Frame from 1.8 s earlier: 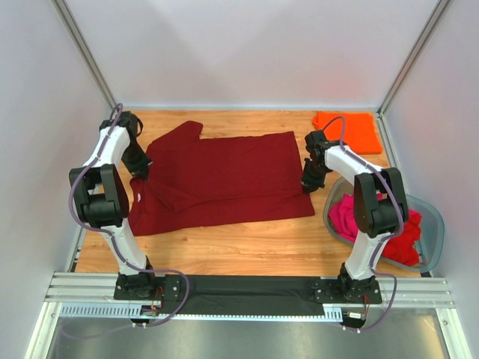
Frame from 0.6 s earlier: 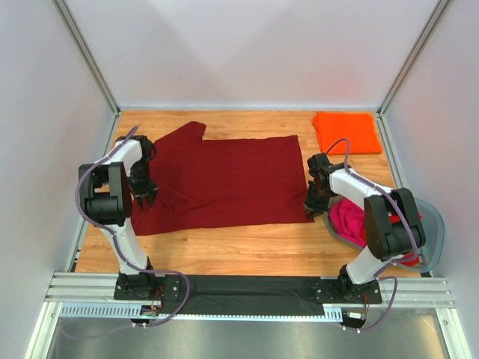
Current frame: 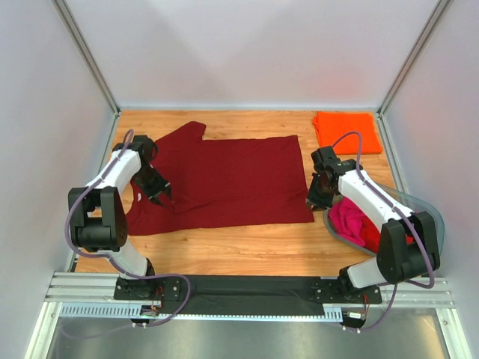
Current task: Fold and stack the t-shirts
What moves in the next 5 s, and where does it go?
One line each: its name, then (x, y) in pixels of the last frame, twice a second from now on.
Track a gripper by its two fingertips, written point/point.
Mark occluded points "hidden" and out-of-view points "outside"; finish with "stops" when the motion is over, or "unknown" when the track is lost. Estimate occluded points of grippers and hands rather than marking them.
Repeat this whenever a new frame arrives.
robot's left gripper: (164, 205)/(171, 200) (172, 212)/(178, 207) (176, 207)/(176, 207) (183, 179)/(183, 179) (191, 173)/(191, 173) (170, 180)/(177, 179) (152, 203)/(158, 201) (153, 182)/(160, 181) (155, 168)/(162, 166) (147, 158)/(152, 156) (154, 163)/(158, 162)
robot's right gripper: (308, 208)/(312, 210) (309, 208)/(313, 210) (310, 208)/(313, 209) (310, 208)/(314, 210) (310, 209)/(314, 210) (301, 207)/(305, 208) (298, 220)/(301, 221) (296, 228)/(299, 228) (259, 185)/(265, 186) (220, 167)/(227, 169) (200, 178)/(206, 179)

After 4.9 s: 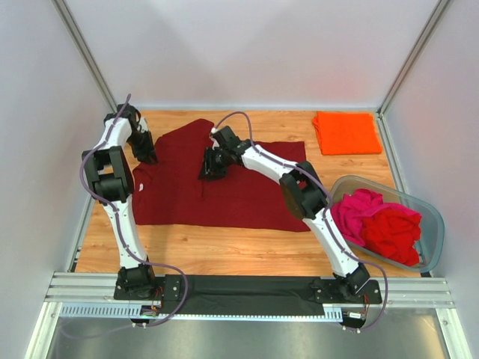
robot's left gripper: (154, 163)/(158, 162) (157, 167)/(161, 165) (158, 166)/(162, 165) (160, 167)/(162, 167) (157, 168)/(160, 168) (161, 168)/(161, 168) (155, 170)/(158, 169) (158, 169)/(160, 169) (160, 165)/(160, 165) (161, 162)/(161, 162) (159, 153)/(160, 153)
robot's right gripper: (201, 177)/(207, 179) (198, 177)/(204, 178) (201, 179)/(201, 179) (201, 179)/(201, 179) (201, 179)/(201, 179) (201, 179)/(201, 179) (201, 179)/(201, 179) (201, 179)/(201, 179) (201, 179)/(201, 179) (206, 175)/(206, 175) (210, 172)/(211, 172)

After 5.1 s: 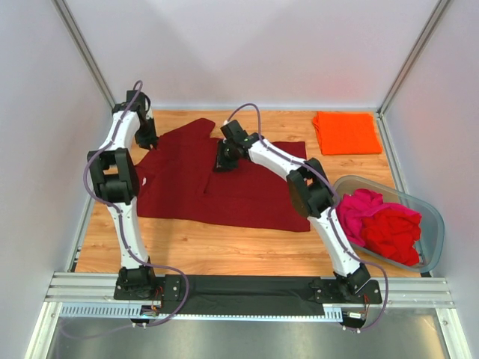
dark red t-shirt: (221, 179) (221, 179) (221, 180) (222, 180) (222, 180) (222, 180) (222, 180) (222, 182) (223, 191) (224, 195) (224, 195)
robot's left gripper: (152, 149)/(156, 148) (152, 183)/(156, 182) (142, 203)/(145, 202) (135, 206)/(139, 205) (149, 132)/(162, 125) (162, 133)/(172, 126) (170, 130)/(181, 124) (178, 162)/(187, 158) (169, 184)/(179, 180) (167, 144)/(179, 141) (180, 143)/(191, 141)
robot's right gripper: (216, 169)/(218, 170) (271, 196)/(274, 197) (296, 223)/(298, 223) (295, 223)/(299, 223) (272, 167)/(287, 169) (271, 147)/(284, 150) (261, 142)/(269, 145) (268, 164)/(275, 166) (271, 177)/(278, 179) (273, 156)/(283, 158) (294, 137)/(304, 142)

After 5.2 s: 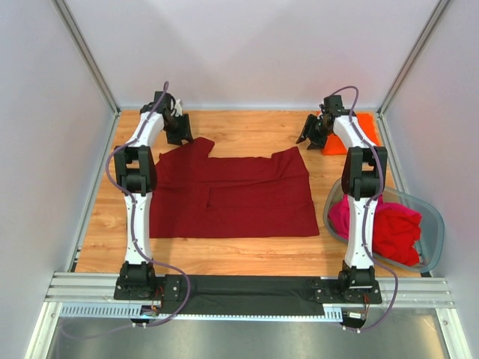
robot's left gripper: (184, 144)/(194, 142) (189, 145)/(197, 143) (190, 144)/(190, 144) (181, 129)/(181, 129) (177, 128)/(177, 128) (171, 132)/(171, 132) (167, 143)/(167, 143) (167, 157)/(167, 157) (166, 172)/(166, 172) (165, 182)/(165, 182) (165, 191)/(165, 191)
robot's right gripper: (298, 143)/(308, 148) (292, 146)/(299, 150) (294, 147)/(294, 147) (296, 142)/(296, 142) (298, 137)/(298, 137) (299, 136)/(299, 136) (301, 144)/(301, 144) (306, 149)/(306, 149) (309, 163)/(309, 163) (309, 175)/(309, 175) (309, 178)/(309, 178)

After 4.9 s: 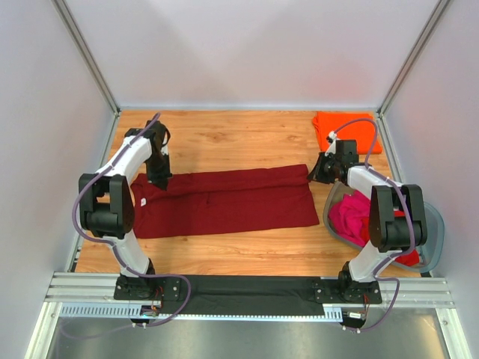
robot's left gripper: (166, 190)/(166, 190) (165, 195)/(165, 195) (184, 181)/(190, 180) (201, 192)/(206, 191) (184, 188)/(190, 187) (155, 187)/(164, 183) (166, 195)/(173, 192) (173, 203)/(179, 201) (166, 173)/(175, 171) (178, 180)/(185, 178) (178, 185)/(185, 184)
robot's right gripper: (308, 177)/(308, 177) (309, 183)/(310, 184) (298, 173)/(301, 173) (299, 188)/(300, 188) (301, 194)/(301, 194) (299, 185)/(299, 185) (297, 172)/(298, 172) (296, 175)/(297, 175) stops

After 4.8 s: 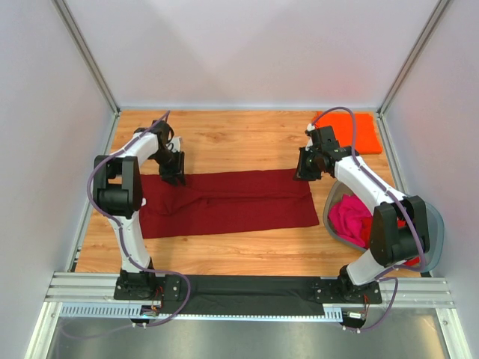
dark red t-shirt: (225, 203) (225, 203) (225, 203) (225, 203) (224, 196) (223, 189) stops
robot's left gripper: (178, 185)/(185, 184) (185, 188)/(185, 188) (181, 204)/(184, 204) (181, 191)/(186, 190) (168, 203)/(173, 202) (164, 184)/(169, 183) (153, 180)/(161, 178) (145, 181)/(151, 177) (152, 177)/(158, 173) (155, 174)/(160, 170) (154, 178)/(159, 174)
robot's right gripper: (294, 178)/(295, 178) (293, 176)/(294, 177) (293, 177)/(293, 177) (300, 190)/(300, 190) (305, 194)/(305, 194) (303, 184)/(304, 184) (277, 160)/(285, 162) (213, 178)/(221, 182) (192, 186)/(201, 192) (185, 186)/(194, 193) (189, 190)/(189, 191)

